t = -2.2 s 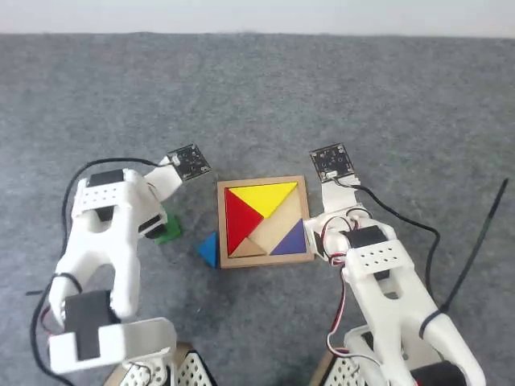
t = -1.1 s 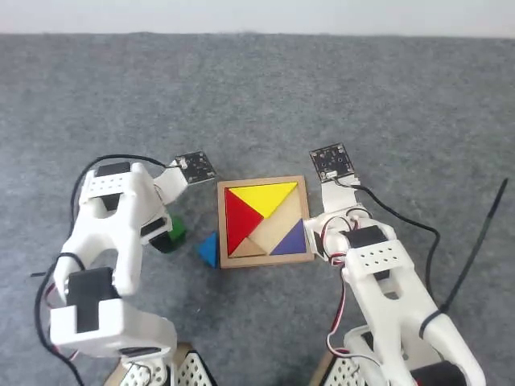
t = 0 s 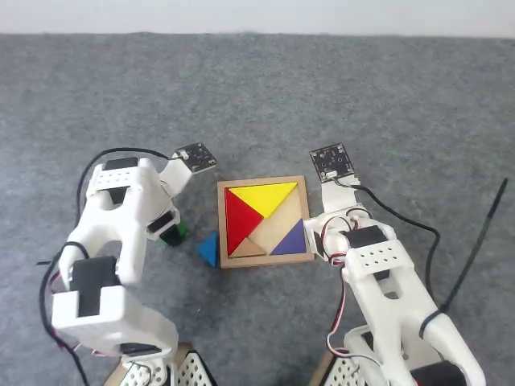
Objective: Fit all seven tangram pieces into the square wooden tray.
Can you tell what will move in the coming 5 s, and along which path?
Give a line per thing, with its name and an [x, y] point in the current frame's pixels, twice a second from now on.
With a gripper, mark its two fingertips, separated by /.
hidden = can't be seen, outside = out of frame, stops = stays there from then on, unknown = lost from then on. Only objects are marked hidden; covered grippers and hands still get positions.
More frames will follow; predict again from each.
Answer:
green square piece: [171, 232] [171, 232] [171, 236] [173, 240] [174, 243] [184, 258] [187, 264] [190, 266] [192, 267] [191, 264] [187, 259]
left gripper: [161, 219]/[176, 242] [159, 220]/[170, 244] [160, 225]/[174, 249] [163, 230]/[178, 253] [163, 232]/[179, 254] [171, 244]/[187, 265] [173, 250]/[190, 273] [176, 255]/[192, 278] [177, 256]/[194, 283] [176, 255]/[195, 285] [170, 249]/[190, 271]

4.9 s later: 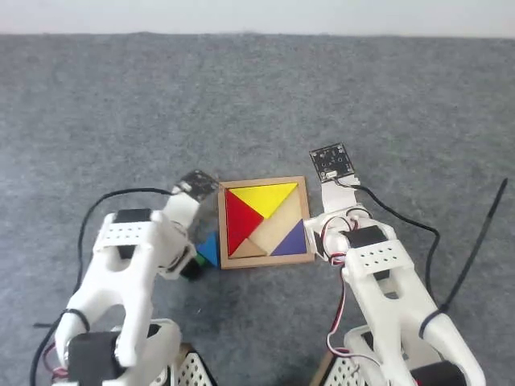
green square piece: [189, 261] [177, 254] [168, 249] [169, 252] [167, 251] [164, 250] hidden hidden hidden hidden hidden
left gripper: [173, 252]/[193, 276] [156, 237]/[180, 254] [146, 229]/[173, 241] [156, 244]/[187, 259] [155, 239]/[185, 254] [153, 238]/[181, 253] [153, 238]/[180, 253] [155, 238]/[180, 255] [157, 238]/[180, 256] [162, 243]/[184, 262] [168, 251]/[188, 272]

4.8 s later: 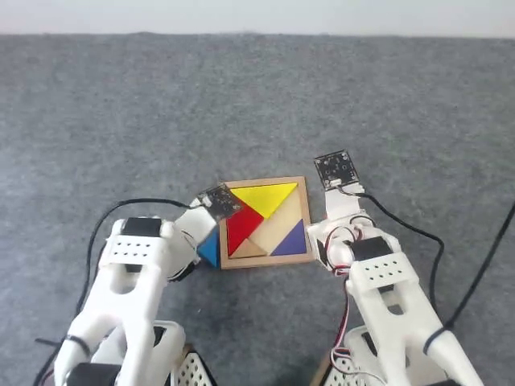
left gripper: [168, 250]/[189, 271] [167, 252]/[188, 273] [188, 246]/[209, 264] [270, 230]/[292, 249] [270, 229]/[292, 249] [264, 228]/[286, 248] [260, 226]/[282, 245] [255, 223]/[277, 242] [256, 222]/[281, 241] [250, 216]/[276, 233] [183, 200]/[216, 204]
right gripper: [345, 238]/[326, 244] [345, 238]/[326, 244] [356, 237]/[337, 240] [373, 236]/[353, 236] [373, 236]/[353, 236] [370, 237]/[350, 237] [368, 237]/[348, 237] [366, 236]/[346, 237] [364, 236]/[345, 237] [357, 236]/[337, 239] [322, 237]/[304, 245]

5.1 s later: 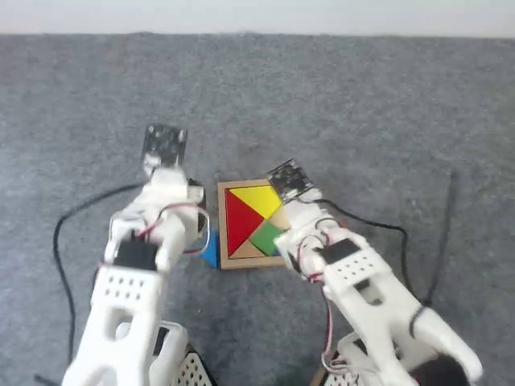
orange parallelogram piece: hidden hidden hidden hidden hidden hidden hidden hidden [348, 232] [321, 216] [300, 208]
left gripper: [167, 196]/[201, 198] [169, 207]/[201, 210] [171, 218]/[201, 222] [174, 229]/[201, 235] [192, 237]/[220, 242] [192, 237]/[220, 243] stops
right gripper: [314, 237]/[296, 247] [320, 235]/[301, 244] [326, 232]/[307, 240] [332, 230]/[312, 237] [342, 228]/[321, 233] [343, 228]/[323, 234] [347, 227]/[328, 234] [352, 224]/[333, 231] [358, 222]/[338, 228] [333, 208]/[312, 211] [311, 202]/[290, 205]

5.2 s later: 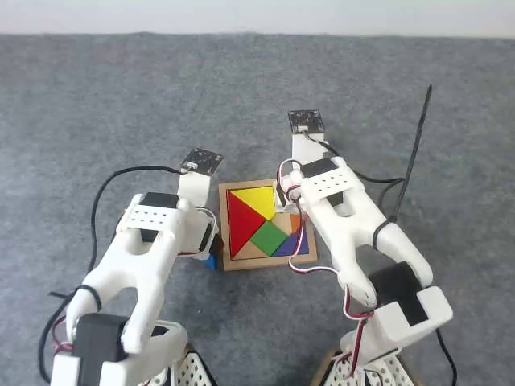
left gripper: [192, 239]/[220, 247] [192, 242]/[220, 250] [192, 245]/[220, 253] [192, 249]/[220, 257] [194, 253]/[220, 258] [195, 251]/[220, 256] [193, 249]/[219, 254] stops
right gripper: [308, 203]/[287, 206] [317, 204]/[295, 206] [325, 205]/[303, 207] [332, 206]/[310, 207] stops

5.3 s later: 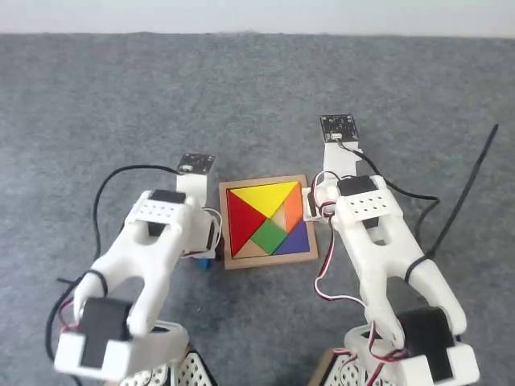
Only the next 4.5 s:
small blue triangle piece: [203, 253] [205, 254] [206, 254] [204, 253] [205, 235] [243, 214] hidden hidden [280, 221] [280, 221]
left gripper: [192, 249]/[215, 254] [193, 250]/[216, 254] [195, 250]/[217, 255] [193, 248]/[215, 253] [192, 231]/[214, 236] [230, 213]/[253, 218] [259, 214]/[281, 219] [246, 214]/[274, 215] [220, 206]/[257, 203] [151, 221]/[193, 213]
right gripper: [332, 206]/[309, 207] [332, 206]/[309, 207] [332, 206]/[309, 207] [332, 206]/[309, 207] [332, 206]/[309, 207] [346, 205]/[324, 206] [361, 217]/[338, 216] [361, 227]/[338, 226] [356, 230]/[333, 231] [332, 231]/[311, 237]

